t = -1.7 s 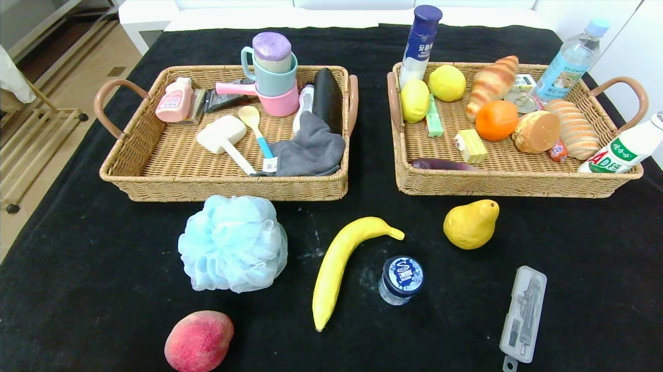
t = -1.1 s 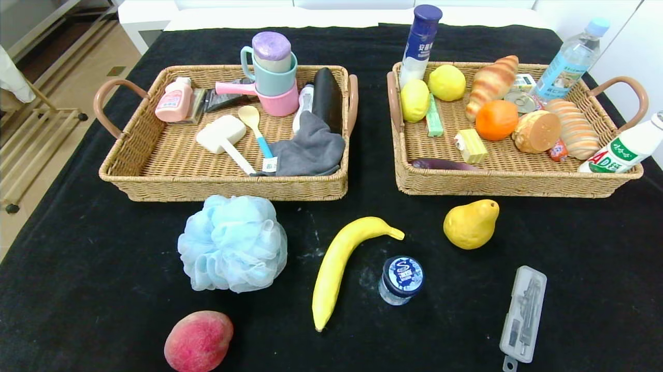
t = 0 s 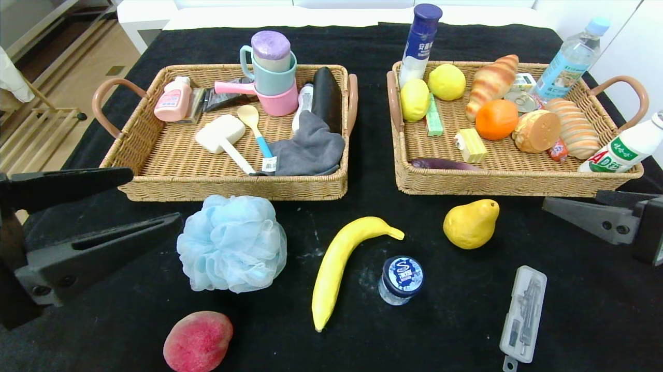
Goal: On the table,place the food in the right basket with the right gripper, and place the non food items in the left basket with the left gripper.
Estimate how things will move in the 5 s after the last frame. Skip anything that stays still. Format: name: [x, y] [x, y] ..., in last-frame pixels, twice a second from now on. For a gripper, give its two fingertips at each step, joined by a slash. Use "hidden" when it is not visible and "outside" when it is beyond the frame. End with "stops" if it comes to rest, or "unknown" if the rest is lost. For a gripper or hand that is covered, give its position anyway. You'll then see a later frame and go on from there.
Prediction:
yellow pear: [470, 224] [470, 224] [470, 224] [470, 224] [470, 224] [470, 224] [471, 224] [473, 223] [476, 221] [488, 207] [515, 168]
robot's left gripper: [138, 174]/[183, 222] [175, 176]/[221, 231] [182, 173]/[227, 226] [180, 171]/[227, 223] stops
robot's right gripper: [551, 209]/[598, 202] [523, 216]/[569, 204] [514, 224]/[562, 204] [485, 232]/[534, 213] [458, 232]/[504, 215] [445, 229]/[491, 213] [443, 232]/[487, 217] [449, 230]/[481, 219] [450, 229]/[482, 218] [455, 217]/[489, 205] [478, 176]/[515, 166]

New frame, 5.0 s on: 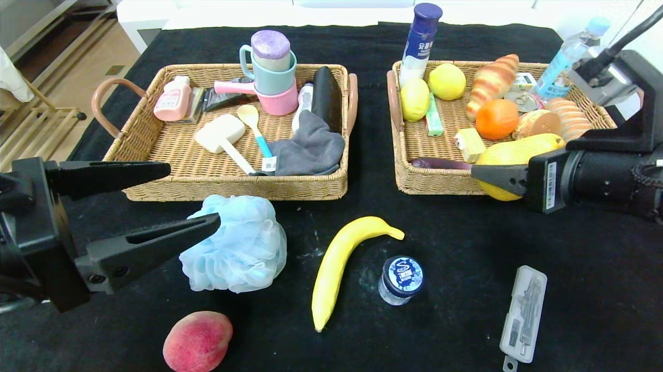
yellow pear: [515, 168] [526, 114] [506, 108] [484, 105] [459, 120] [438, 136] stops
robot's left gripper: [176, 169]/[222, 222] [175, 168]/[222, 221] [174, 167]/[221, 220] [174, 167]/[220, 221] [172, 166]/[218, 220] [171, 166]/[217, 220] [170, 165]/[217, 220] [169, 165]/[215, 220] [167, 165]/[214, 221] [164, 163]/[210, 220] [163, 162]/[209, 219]
robot's right gripper: [478, 176]/[515, 166] [492, 122]/[531, 117] [474, 95]/[510, 94] [458, 108]/[492, 106] [453, 110]/[492, 107] [449, 109]/[495, 106] [453, 105]/[502, 102] [452, 121]/[503, 112] [445, 163]/[492, 136] [426, 233]/[466, 186] [404, 273]/[442, 216]

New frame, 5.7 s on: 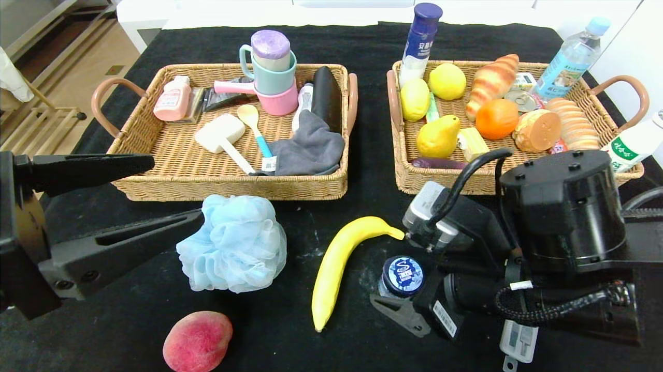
small jar with blue lid: [400, 281] [400, 281] [400, 281] [400, 278] [401, 272] [401, 272] [403, 268] [418, 250] [454, 210] [503, 158] [546, 113]
robot's right gripper: [377, 303]/[414, 246] [371, 310]/[407, 255] [369, 313]/[404, 259] [366, 307]/[402, 254] [372, 291]/[392, 264] [372, 290]/[391, 264] [372, 290]/[392, 264] [381, 273]/[402, 247] [414, 220]/[437, 197] [472, 147]/[499, 132] [508, 117]/[536, 110]

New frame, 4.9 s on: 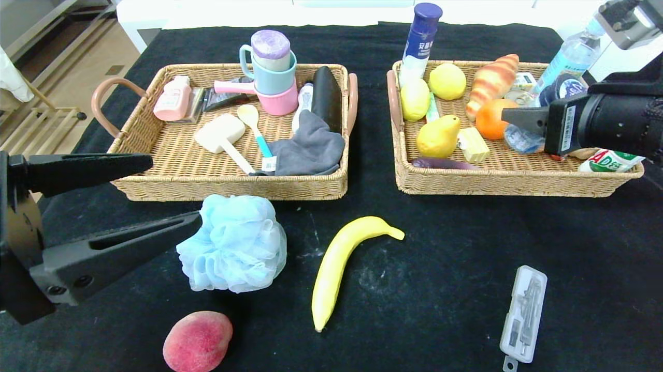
small jar with blue lid: [545, 114] [540, 111] [524, 117] [529, 144] [532, 160] stops
robot's right gripper: [506, 120]/[534, 112] [507, 113]/[534, 110] [495, 119]/[520, 116] [488, 120]/[525, 116] [484, 121]/[528, 116] [486, 122]/[533, 116] [495, 139]/[545, 130] [521, 157]/[580, 154] [532, 212]/[600, 218] [527, 266]/[601, 278] [505, 296]/[579, 315]

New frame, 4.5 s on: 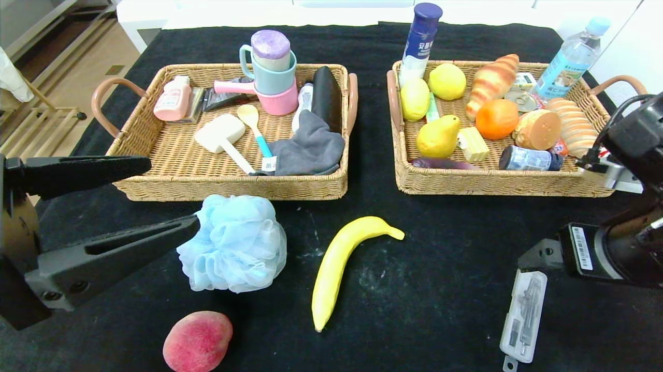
clear plastic compass case: [523, 315] [523, 315] [523, 315] [523, 315] [523, 315] [522, 315] [509, 315] [484, 313] [450, 321] [419, 328] [399, 322]
robot's right gripper: [526, 269]/[599, 281] [505, 297]/[578, 316] [489, 302]/[557, 323] [489, 308]/[557, 329] [504, 314]/[542, 326] [511, 316]/[536, 324] [511, 316]/[536, 324] [482, 314]/[505, 318] [440, 334]/[463, 330] [411, 342]/[433, 333] [385, 334]/[407, 324]

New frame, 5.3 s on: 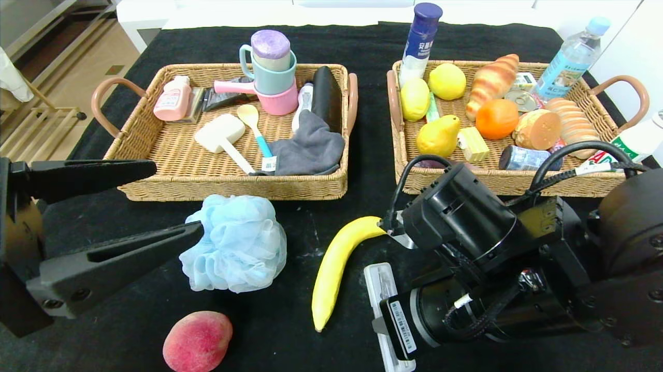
robot's left gripper: [163, 168]/[207, 232] [161, 167]/[205, 231] [160, 167]/[204, 231] [161, 167]/[205, 231] [164, 170]/[208, 233] [169, 173]/[213, 235] [174, 176]/[218, 237] [183, 181]/[227, 240] [180, 179]/[225, 237] [172, 199]/[213, 256] [165, 192]/[220, 229]
robot's right gripper: [379, 332]/[401, 323] [371, 332]/[409, 317] [368, 329]/[420, 309] [400, 306]/[449, 279] [458, 264]/[495, 238] [511, 216]/[534, 195] [559, 190]/[570, 172] [572, 200]/[588, 181] [581, 203]/[599, 185] stops

